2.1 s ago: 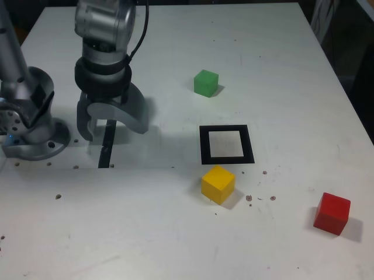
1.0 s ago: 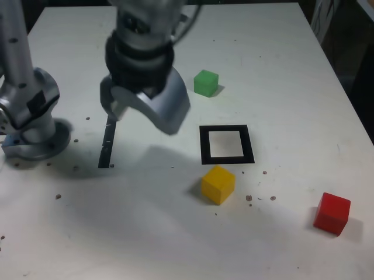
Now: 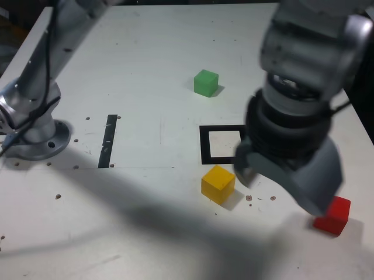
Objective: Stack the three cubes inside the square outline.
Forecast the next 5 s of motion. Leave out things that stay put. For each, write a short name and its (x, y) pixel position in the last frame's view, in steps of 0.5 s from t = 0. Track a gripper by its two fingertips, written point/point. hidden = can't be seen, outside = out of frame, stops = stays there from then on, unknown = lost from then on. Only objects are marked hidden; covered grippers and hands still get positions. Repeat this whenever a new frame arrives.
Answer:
red cube: (332, 213) (332, 213) (332, 213) (332, 213) (330, 213) (328, 209) (308, 172) (273, 109) (251, 102) (234, 114) (220, 126)
gripper: (314, 209)/(256, 173) outside/(340, 178) (369, 216)/(303, 192) (358, 236)/(306, 215) (344, 230)/(315, 219) (335, 225)/(315, 218) (320, 197)/(307, 192) (267, 123)/(256, 121) (216, 98)/(206, 100) (211, 126)/(202, 127) (219, 134)/(210, 135)

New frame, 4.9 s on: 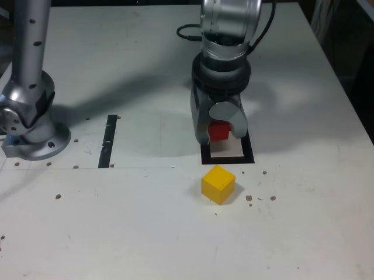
red cube: (219, 125) (222, 132) (225, 139) (226, 140) (226, 140) hidden hidden hidden (226, 140) stops
yellow cube: (218, 184) (218, 184) (218, 184) (218, 184) (218, 184) (218, 184) (218, 184) (214, 184) (207, 139) (212, 110) (223, 112)
gripper: (218, 134)/(209, 134) (229, 141)/(215, 141) (250, 148)/(215, 147) (256, 145)/(208, 142) (250, 169)/(198, 143) (239, 201)/(195, 173) (220, 203)/(202, 190) (217, 197)/(203, 188) (208, 171)/(198, 166) (216, 108)/(205, 107) (222, 121)/(211, 120)

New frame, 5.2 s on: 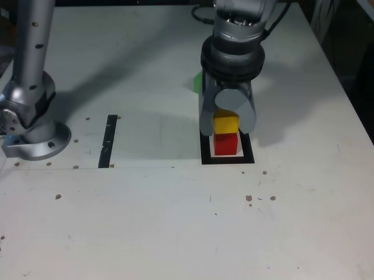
yellow cube: (226, 118) (226, 120) (226, 122) (226, 125) stops
green cube: (206, 83) (206, 83) (206, 83) (206, 83) (206, 83) hidden (206, 83) (206, 83) (206, 83) (206, 83) (214, 73)
gripper: (227, 128)/(216, 127) (223, 130)/(212, 130) (226, 132)/(216, 131) (238, 137)/(215, 136) (259, 135)/(211, 133) (225, 87)/(174, 78) (198, 79)/(155, 65) (218, 95)/(181, 80) (208, 98)/(190, 89) (204, 94)/(197, 91) (207, 79)/(202, 77)

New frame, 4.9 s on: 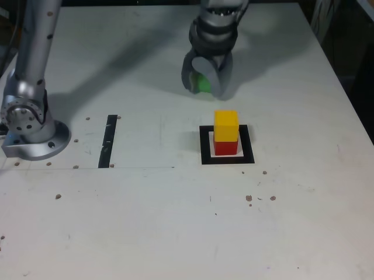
green cube: (209, 80) (221, 58) (195, 80) (214, 95) (221, 99) (224, 105) (225, 107) (227, 110) stops
gripper: (205, 88)/(199, 86) (227, 69)/(220, 68) (191, 94)/(184, 93) (208, 107)/(201, 106) (216, 112)/(209, 111) (218, 115)/(211, 114) (224, 119)/(214, 117) (241, 125)/(214, 120) (259, 129)/(207, 118) (261, 87)/(200, 80) (185, 76)/(125, 67)

